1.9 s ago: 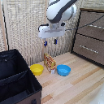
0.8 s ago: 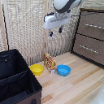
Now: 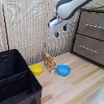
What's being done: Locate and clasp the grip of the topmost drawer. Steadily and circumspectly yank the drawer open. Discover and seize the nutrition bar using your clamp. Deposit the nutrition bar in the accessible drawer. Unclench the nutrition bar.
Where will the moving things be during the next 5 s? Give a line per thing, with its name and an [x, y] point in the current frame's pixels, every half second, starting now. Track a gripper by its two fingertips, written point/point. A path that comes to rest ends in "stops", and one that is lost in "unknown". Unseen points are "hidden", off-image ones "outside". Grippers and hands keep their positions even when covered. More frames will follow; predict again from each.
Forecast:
gripper: [64, 30]/[57, 36] [65, 29]/[58, 36] [65, 28]/[59, 35] [66, 24]/[60, 33] [71, 22]/[66, 31] [76, 21]/[72, 31] [83, 20]/[79, 30] [88, 21]/[85, 31] [92, 23]/[89, 33] [95, 24]/[92, 31] [94, 25]/[93, 27]

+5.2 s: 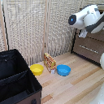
brown fabric drawer with silver handle: [94, 26] [92, 27] [90, 28] [88, 30] [87, 30] stops
gripper: [92, 26]/[92, 27] [87, 27]/[86, 29] [81, 30]/[80, 31] [79, 32]/[77, 36] [76, 30]/[72, 39] [71, 28]/[67, 37] [72, 27]/[68, 37] [74, 29]/[69, 37] [72, 33]/[67, 41] [69, 38]/[63, 45] [63, 40]/[57, 47]

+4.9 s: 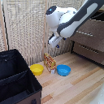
yellow nutrition bar box: [50, 63] [50, 63] [50, 63] [50, 63] [50, 63] [50, 63] [50, 64] [50, 59] [50, 55] [51, 49] [55, 37]
gripper: [64, 40]/[58, 46] [57, 43]/[51, 48] [52, 49]/[46, 53] [51, 50]/[43, 52] [51, 48]/[42, 49] [51, 52]/[43, 54] [51, 60]/[43, 62] [50, 60]/[44, 62] [49, 58]/[46, 59] [50, 47]/[48, 47] [54, 34]/[51, 35]

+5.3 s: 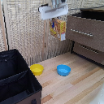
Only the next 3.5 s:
yellow nutrition bar box: [58, 29] [61, 15] [67, 5] [75, 1] [84, 0] [90, 1] [95, 1] [94, 16]
gripper: [56, 27]/[54, 27] [60, 13]/[57, 13] [66, 0]/[62, 1] outside outside outside outside outside/[94, 0]

